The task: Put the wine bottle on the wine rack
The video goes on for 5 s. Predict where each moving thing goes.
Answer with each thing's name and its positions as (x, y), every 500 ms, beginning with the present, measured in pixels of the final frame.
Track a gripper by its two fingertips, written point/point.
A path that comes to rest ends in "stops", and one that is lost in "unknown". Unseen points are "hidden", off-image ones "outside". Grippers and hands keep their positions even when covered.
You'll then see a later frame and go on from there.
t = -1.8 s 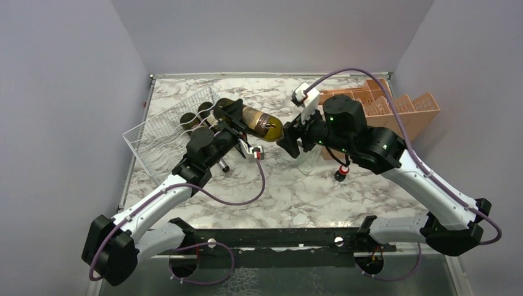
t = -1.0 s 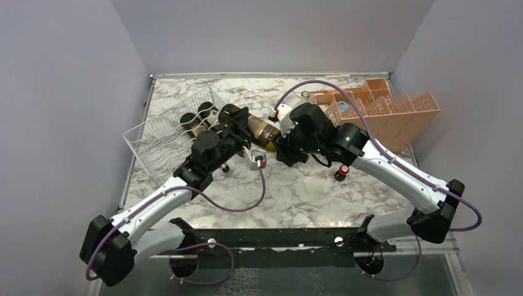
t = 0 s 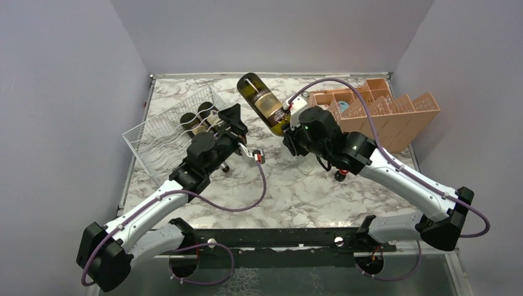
olive green wine bottle: (266, 106) (279, 82) (267, 90) (253, 102) (238, 135) (233, 162) (232, 164) (229, 158) (220, 148) (212, 138) (206, 135)
white wire wine rack: (180, 133) (180, 133) (180, 133) (180, 133) (190, 129) (204, 121) stops
dark wine bottle with silver neck: (202, 137) (202, 137) (202, 137) (202, 137) (208, 133) (221, 125) stops
dark wine bottle with black neck: (221, 126) (221, 126) (221, 126) (221, 126) (227, 122) (240, 114) stops
robot's left gripper: (239, 104)/(243, 124) (201, 85)/(227, 99) (136, 109)/(161, 98) (120, 164)/(135, 143) (142, 154)/(154, 137) (163, 141)/(172, 128) (152, 132)/(166, 118) (159, 115)/(177, 105) (180, 114)/(198, 108) (184, 114)/(203, 110) (184, 114)/(205, 110)
robot's right gripper: (285, 140)/(291, 135) (286, 122)/(293, 119) (285, 120)/(292, 117) (269, 138)/(275, 134) (262, 165)/(266, 159) (260, 184)/(263, 178) (259, 187)/(263, 182) (252, 179)/(257, 175) (237, 171)/(242, 168) (223, 162)/(228, 159) (213, 156)/(222, 152)

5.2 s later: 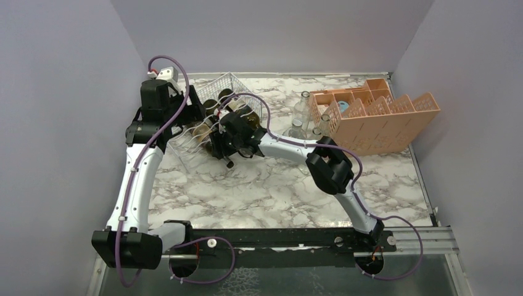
square clear glass bottle: (310, 154) (310, 154) (310, 154) (310, 154) (310, 154) (310, 154) (306, 158) (293, 165) (282, 167) (275, 167) (271, 162)
robot's left gripper: (184, 113)/(205, 109) (174, 106)/(198, 101) (184, 105)/(210, 103) (203, 109)/(226, 113) (205, 110)/(228, 114) (206, 110)/(228, 114) (226, 121)/(244, 127) (254, 152)/(268, 164) (267, 163)/(279, 180) (267, 163)/(277, 181) (271, 166)/(277, 181)
robot's right gripper: (212, 156)/(222, 150) (216, 146)/(229, 139) (258, 119)/(275, 112) (304, 126)/(323, 124) (314, 132)/(327, 132) (311, 129)/(319, 129) (305, 135)/(313, 134) (292, 144)/(298, 141) (277, 150)/(282, 145) (271, 148)/(275, 143) (273, 143)/(277, 138)

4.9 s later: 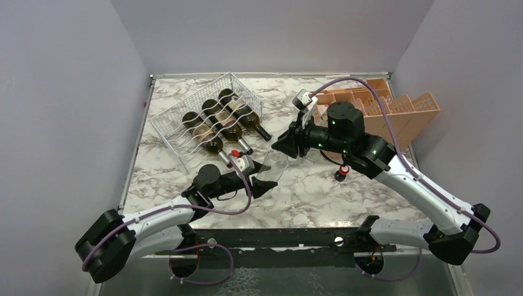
square clear glass bottle: (273, 164) (263, 153) (253, 143) (243, 146) (239, 146) (240, 144) (246, 138) (250, 135) (238, 153) (222, 161) hidden
robot's left gripper: (271, 167)/(277, 182) (265, 147)/(273, 163) (246, 131)/(252, 146) (239, 137)/(242, 151) (240, 138)/(243, 151) (241, 140)/(243, 153) (241, 134)/(245, 154) (213, 107)/(240, 125) (216, 100)/(246, 110) stops
robot's right gripper: (273, 144)/(277, 139) (280, 136)/(290, 122) (282, 136)/(296, 117) (265, 148)/(278, 130) (257, 164)/(266, 148) (257, 163)/(263, 153) (264, 153)/(274, 144) (268, 154)/(278, 146) (255, 170)/(264, 161) (238, 190)/(246, 180) (224, 182)/(233, 173)

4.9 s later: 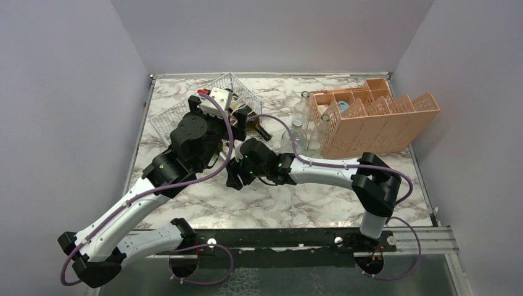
robot's left gripper: (216, 104)/(246, 113) (215, 102)/(245, 111) (213, 97)/(244, 106) (214, 99)/(245, 108) (213, 101)/(244, 111) (205, 95)/(237, 104) (187, 91)/(222, 100) (195, 116)/(226, 123) (217, 133)/(244, 137) (226, 145)/(251, 147) (233, 148)/(257, 154)
robot's right gripper: (227, 184)/(236, 175) (215, 176)/(225, 169) (199, 162)/(210, 156) (189, 158)/(200, 153) (184, 157)/(199, 151) (184, 155)/(200, 149) (206, 147)/(223, 139) (258, 138)/(279, 129) (285, 128)/(308, 122) (288, 126)/(302, 122) (286, 129)/(294, 126)

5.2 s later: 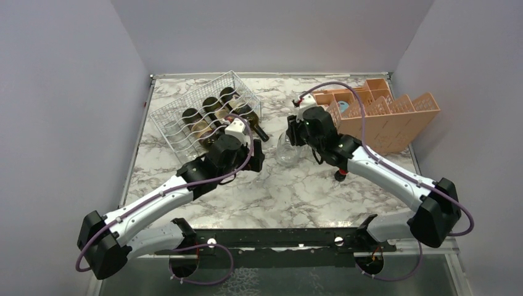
wide round clear glass bottle: (289, 146) (288, 155) (286, 159) (283, 160) (279, 158) (275, 153) (272, 152) (277, 153) (279, 153) (262, 142) (209, 122)
robot's left gripper: (240, 150)/(264, 156) (254, 154)/(276, 157) (253, 150)/(275, 152) (246, 145)/(268, 147) (239, 142)/(262, 143) (235, 142)/(258, 143) (232, 142)/(255, 143) (228, 136)/(252, 137) (220, 129)/(245, 130) (195, 114)/(223, 114) (158, 111)/(190, 107)
robot's right gripper: (287, 132)/(295, 129) (302, 152)/(310, 150) (301, 179)/(308, 177) (296, 198)/(303, 196) (290, 198)/(296, 196) (284, 189)/(292, 186) (282, 183)/(287, 181) (285, 183)/(291, 181) (288, 183)/(294, 180) (276, 176)/(282, 173) (219, 150)/(225, 147)

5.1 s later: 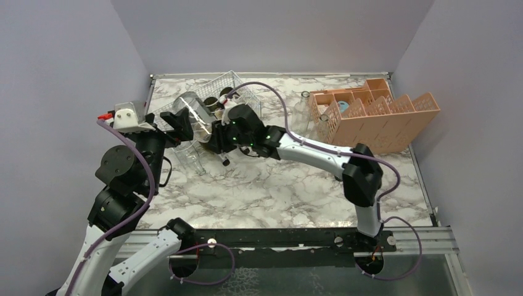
wide round clear glass bottle: (197, 118) (176, 119) (172, 123) stops
slim clear glass bottle: (318, 140) (318, 140) (318, 140) (318, 140) (318, 140) (318, 140) (318, 140) (318, 140) (315, 142) (305, 150) (293, 160)
robot's left gripper: (154, 112)/(187, 108) (153, 112)/(186, 108) (156, 112)/(189, 107) (157, 111)/(189, 107) (157, 112)/(190, 107) (170, 116)/(201, 114) (193, 125)/(221, 126) (196, 126)/(224, 126) (204, 127)/(231, 129) (236, 139)/(258, 146) (265, 159)/(281, 176)
robot's right gripper: (206, 147)/(213, 144) (185, 146)/(191, 144) (181, 144)/(190, 141) (175, 139)/(190, 134) (193, 126)/(211, 118) (252, 104)/(275, 96) (305, 104)/(327, 103) (316, 111)/(329, 111) (319, 118)/(327, 118) (306, 125)/(313, 123) (290, 137)/(296, 134)

